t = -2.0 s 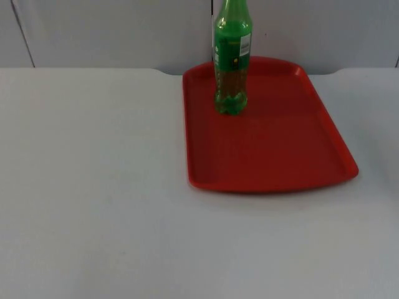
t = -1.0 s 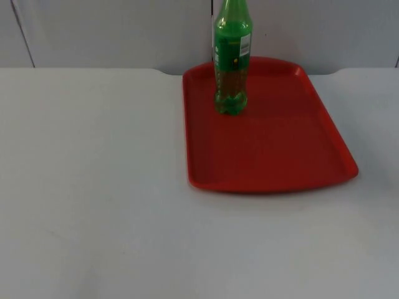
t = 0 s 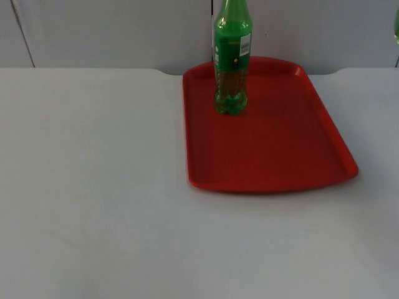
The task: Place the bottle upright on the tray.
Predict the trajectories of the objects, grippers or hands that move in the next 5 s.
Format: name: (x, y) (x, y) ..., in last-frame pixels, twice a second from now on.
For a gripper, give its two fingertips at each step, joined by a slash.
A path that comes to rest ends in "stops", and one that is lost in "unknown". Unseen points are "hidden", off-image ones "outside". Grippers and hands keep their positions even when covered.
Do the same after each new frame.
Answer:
green soda bottle: (397, 25) (329, 27) (276, 44) (240, 51) (228, 68) (226, 78) (227, 80) (228, 80) (231, 80) (235, 81) (235, 81)
robot's right gripper: outside outside (254, 22)/(284, 7) (220, 24)/(247, 9) (209, 53)/(234, 37) (208, 66)/(231, 51) (207, 65)/(231, 51) (206, 66)/(233, 51) (205, 67)/(233, 51) (206, 99)/(244, 74) (217, 101)/(257, 77)

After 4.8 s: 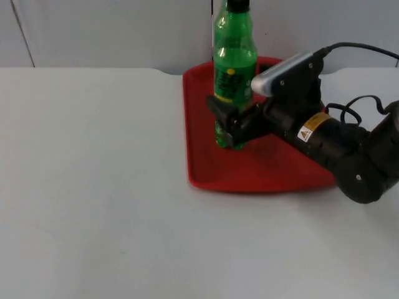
robot's right gripper: (217, 99)/(257, 76) (228, 104)/(269, 80) (258, 100)/(304, 72) (292, 79)/(340, 47) (343, 61)/outside (369, 99)/outside (384, 108)/outside outside outside outside outside

